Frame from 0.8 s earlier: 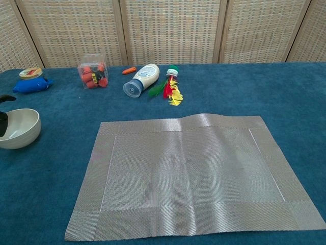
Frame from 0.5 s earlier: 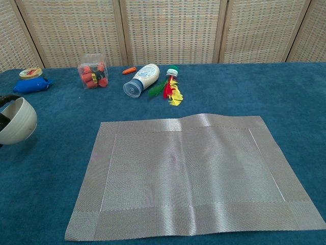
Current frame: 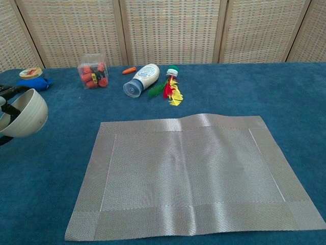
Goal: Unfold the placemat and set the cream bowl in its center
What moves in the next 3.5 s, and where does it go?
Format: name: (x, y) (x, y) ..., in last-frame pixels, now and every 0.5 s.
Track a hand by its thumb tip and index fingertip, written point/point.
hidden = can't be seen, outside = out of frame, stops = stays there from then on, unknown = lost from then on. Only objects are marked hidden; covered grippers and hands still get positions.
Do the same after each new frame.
cream bowl: (23, 114) (89, 109) (148, 141) (170, 144) (173, 150) (175, 154) stops
five-fingered robot hand: (13, 136)/(9, 124) (75, 133)/(72, 122) (119, 155)/(123, 147) (144, 158)/(147, 152) (146, 156)/(158, 143) (131, 137)/(152, 112) (64, 102)/(84, 64) (0, 89)/(8, 49)

